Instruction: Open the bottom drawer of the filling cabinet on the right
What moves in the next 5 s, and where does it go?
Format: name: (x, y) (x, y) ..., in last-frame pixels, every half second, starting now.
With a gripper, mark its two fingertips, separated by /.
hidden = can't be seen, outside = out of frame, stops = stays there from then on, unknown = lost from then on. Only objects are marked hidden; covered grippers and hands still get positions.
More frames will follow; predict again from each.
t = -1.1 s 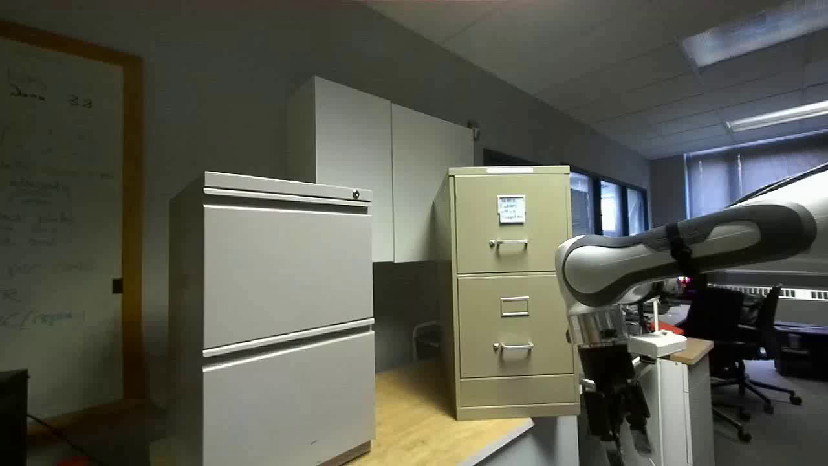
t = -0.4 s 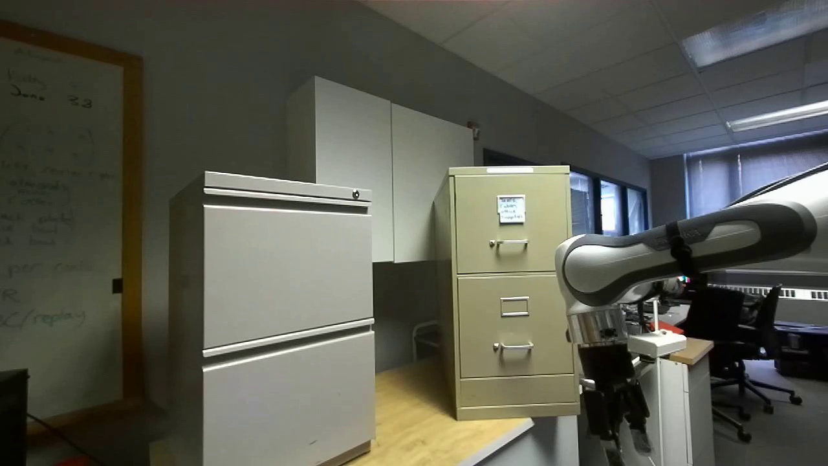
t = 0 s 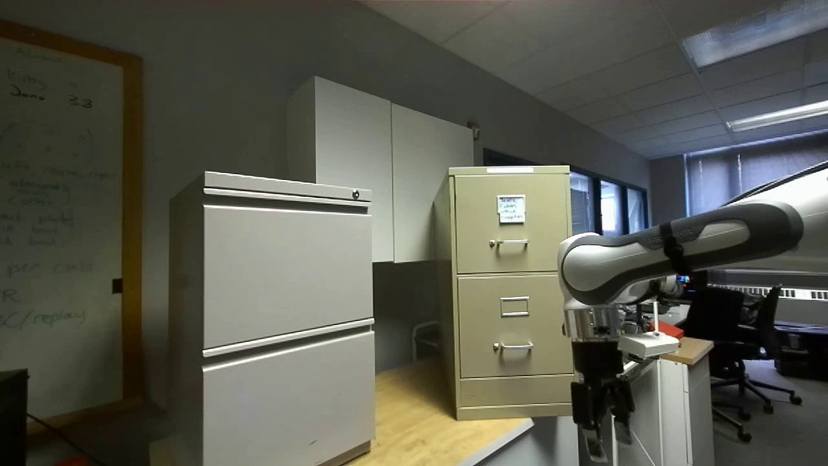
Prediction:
gripper: (626, 443)/(600, 455) (562, 394)/(530, 386) (531, 360)/(503, 340) (532, 354)/(508, 330) (539, 352)/(518, 328) (542, 360)/(521, 336) (548, 374)/(525, 351) (537, 359)/(523, 350) stops

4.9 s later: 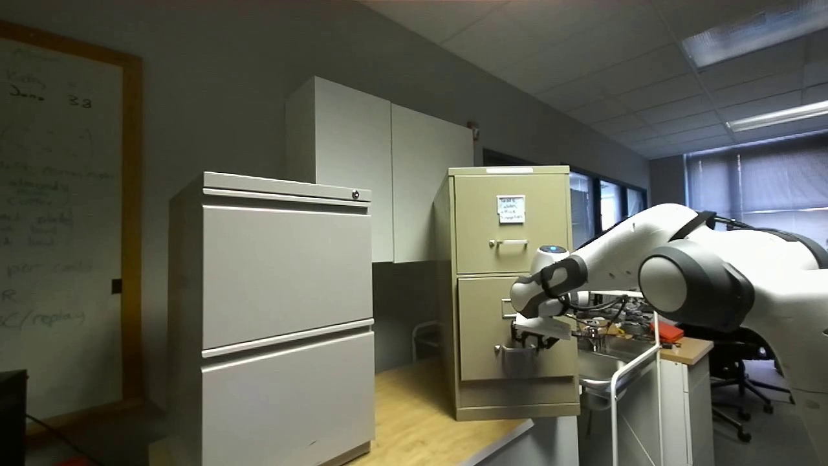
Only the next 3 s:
beige filing cabinet drawer: (517, 328) (524, 332) (533, 341) (543, 350) (549, 356) (554, 361) (560, 366)
gripper: (535, 354)/(525, 352) (543, 364)/(532, 361) (561, 378)/(549, 375) (577, 391)/(564, 387) (590, 403)/(576, 398) (615, 410)/(580, 399) (621, 401)/(580, 387)

